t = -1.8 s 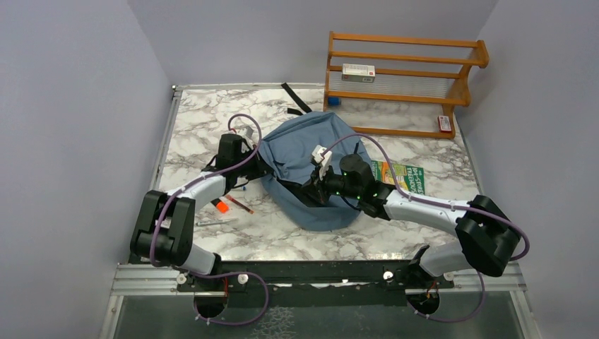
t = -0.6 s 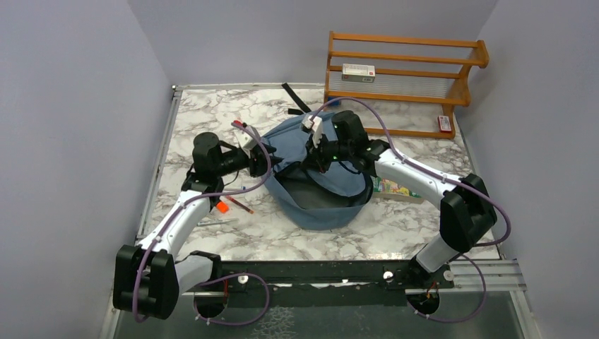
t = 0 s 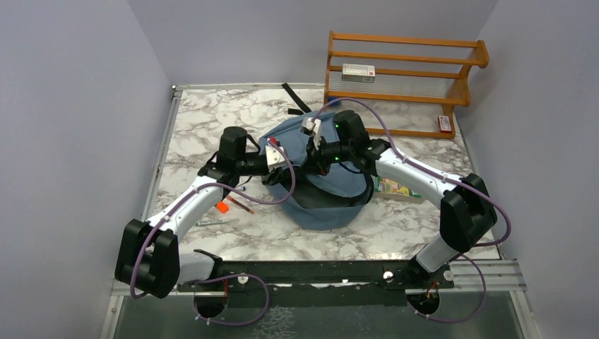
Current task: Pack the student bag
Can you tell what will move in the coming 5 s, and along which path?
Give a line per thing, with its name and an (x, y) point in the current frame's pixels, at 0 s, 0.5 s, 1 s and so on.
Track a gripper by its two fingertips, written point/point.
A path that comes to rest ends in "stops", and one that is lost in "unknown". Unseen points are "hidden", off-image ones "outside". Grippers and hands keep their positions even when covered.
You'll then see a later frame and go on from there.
blue backpack: (316, 171) (316, 171) (316, 171) (306, 171) (304, 171) (304, 171) (303, 169) stops
robot's left gripper: (294, 163)/(295, 175) (296, 171)/(296, 172) (291, 170)/(292, 170) (268, 163)/(268, 163) (265, 167)/(265, 167) (264, 165)/(264, 165) (263, 156)/(264, 156) (263, 152)/(263, 152) (248, 154)/(267, 147) (236, 129)/(261, 126) (275, 127)/(298, 132)
robot's right gripper: (299, 170)/(299, 170) (299, 174)/(300, 173) (313, 173)/(320, 158) (321, 167)/(332, 150) (323, 164)/(339, 147) (327, 165)/(332, 159) (328, 139)/(329, 139) (324, 138)/(328, 134) (327, 136)/(336, 130) (342, 123)/(358, 118) (373, 137)/(394, 145)

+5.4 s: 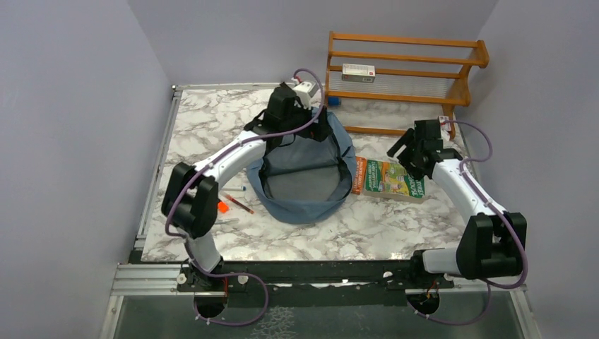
green book: (394, 180) (394, 180) (394, 180) (395, 178) (399, 176) (402, 178) (402, 180) (402, 178) (402, 175) (402, 173) (403, 170)
robot's left gripper: (311, 123)/(332, 131) (362, 136)/(377, 147) (374, 147)/(388, 157) (379, 160)/(391, 169) (377, 166)/(388, 175) (380, 173)/(391, 182) (380, 172)/(392, 181) (379, 171)/(391, 180) (371, 159)/(385, 162) (372, 164)/(385, 165) (376, 169)/(389, 170)
robot's right gripper: (391, 154)/(408, 170) (400, 179)/(411, 200) (397, 187)/(406, 208) (398, 180)/(405, 200) (411, 166)/(417, 186) (411, 172)/(421, 192) (409, 182)/(419, 203) (409, 182)/(414, 193) (410, 185)/(411, 186) stops

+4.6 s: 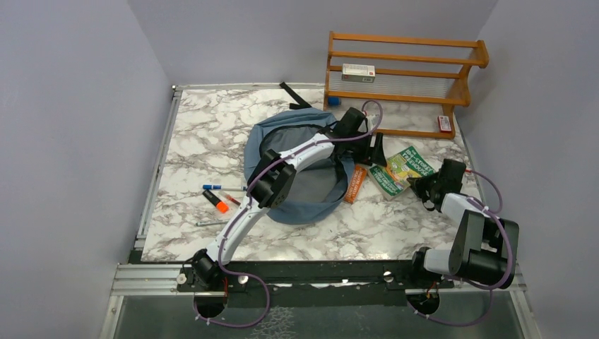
green book: (402, 172) (404, 169) (406, 167) (402, 148) (370, 121) (333, 129) (333, 146) (335, 149) (337, 149) (359, 134) (382, 122)
robot's left gripper: (372, 164)/(385, 165) (376, 169)/(388, 170) (382, 170)/(385, 171) (386, 140)/(389, 141) (357, 113)/(360, 116) (312, 119)/(315, 123) (311, 140)/(312, 146) (312, 138)/(313, 144) (314, 138)/(315, 144) (306, 123)/(315, 139) (302, 152)/(312, 174)
robot's right gripper: (410, 184)/(411, 185) (409, 182)/(410, 184) (411, 181)/(415, 191) (424, 165)/(433, 184) (420, 135)/(436, 144) (379, 126)/(390, 115) (364, 139)/(366, 117) (356, 155)/(353, 139) (355, 154)/(354, 148) (364, 132)/(368, 129) (389, 133)/(394, 134)

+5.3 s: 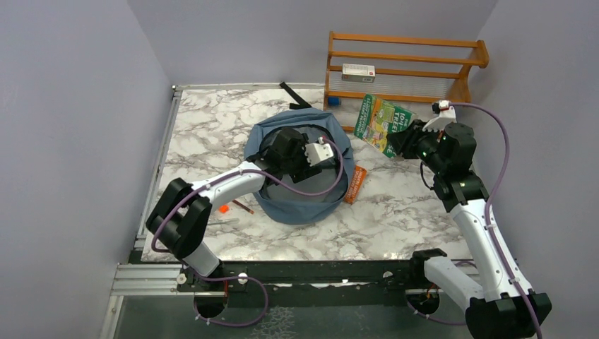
blue backpack: (299, 166) (299, 166) (296, 163) (294, 160) (292, 159) (284, 158) (286, 154) (290, 153) stops
green book: (384, 126) (383, 129) (382, 132) (379, 137) (379, 138) (378, 139) (379, 141) (368, 140) (346, 147) (321, 156) (315, 143)
robot's left gripper: (299, 150)/(307, 170) (297, 152)/(303, 171) (295, 150)/(299, 165) (294, 151)/(294, 151) (290, 141)/(290, 141) (278, 131)/(278, 131) (278, 118)/(278, 118) (288, 122)/(288, 122) (296, 123)/(296, 123) stops
robot's right gripper: (389, 135)/(395, 135) (388, 138)/(394, 138) (387, 139)/(393, 139) (386, 145)/(391, 146) (385, 145)/(390, 146) (384, 146)/(389, 147) (385, 148)/(390, 150) (377, 144)/(380, 148) (352, 152)/(354, 156) (328, 156)/(331, 160) (317, 143)/(319, 148)

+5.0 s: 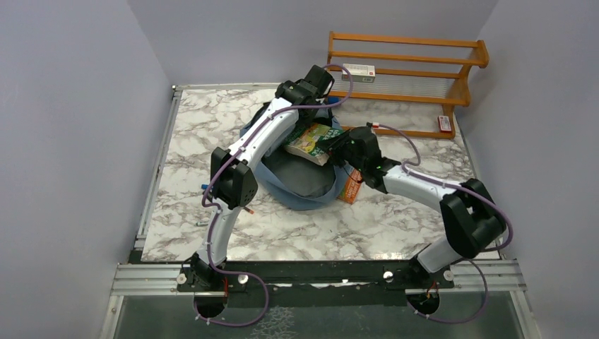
blue backpack: (294, 155) (294, 155) (288, 148) (291, 153) (292, 155) (292, 155) (287, 154) (279, 150) stops
green book: (314, 143) (307, 137) (299, 128) (301, 133) (301, 136) (299, 137) (294, 136) (287, 134) (288, 135) hidden hidden
orange book: (339, 178) (337, 179) (337, 179) (337, 179) (336, 179) (336, 179) (337, 179) (340, 178) (340, 178) (338, 182) (334, 189)
robot's left gripper: (297, 123)/(297, 123) (300, 125)/(300, 125) (291, 122)/(291, 122) (295, 125)/(295, 125) (291, 123)/(291, 123) (289, 122)/(289, 122) (281, 127)/(281, 127) (269, 126)/(276, 129) (266, 122)/(293, 126) (292, 153)/(318, 160) (298, 149)/(324, 155)
robot's right gripper: (317, 143)/(320, 148) (298, 134)/(300, 138) (287, 120)/(289, 124) (289, 128)/(297, 138) (298, 131)/(310, 144) (313, 144)/(329, 155) (343, 157)/(364, 166) (359, 164)/(382, 170) (350, 148)/(370, 153) (343, 155)/(360, 158) (348, 171)/(358, 174)

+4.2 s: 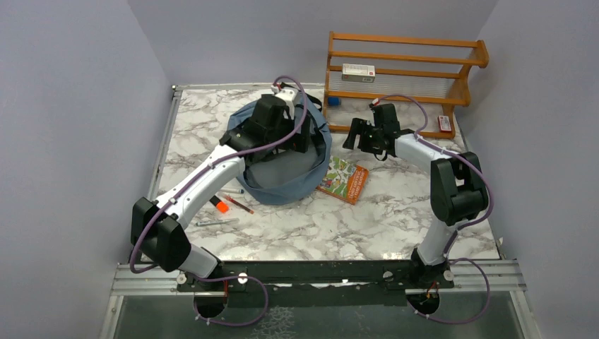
orange book: (340, 178) (336, 185) (333, 192) (330, 198) (330, 198) (330, 198) (331, 198) (333, 201) (341, 201) (340, 201) (338, 198)
robot's left gripper: (281, 134)/(308, 140) (297, 152)/(322, 158) (299, 151)/(324, 156) (298, 150)/(324, 156) (307, 164)/(332, 170) (308, 193)/(332, 197) (307, 206)/(330, 208) (314, 205)/(337, 209) (322, 201)/(343, 207) (319, 197)/(340, 201) (313, 196)/(332, 197)
robot's right gripper: (344, 146)/(363, 150) (345, 159)/(360, 163) (350, 184)/(359, 187) (358, 164)/(373, 168) (342, 157)/(356, 158) (339, 187)/(351, 188) (342, 195)/(348, 196) (343, 206)/(351, 207) (353, 203)/(367, 208) (353, 203)/(355, 205) (352, 203)/(353, 204)

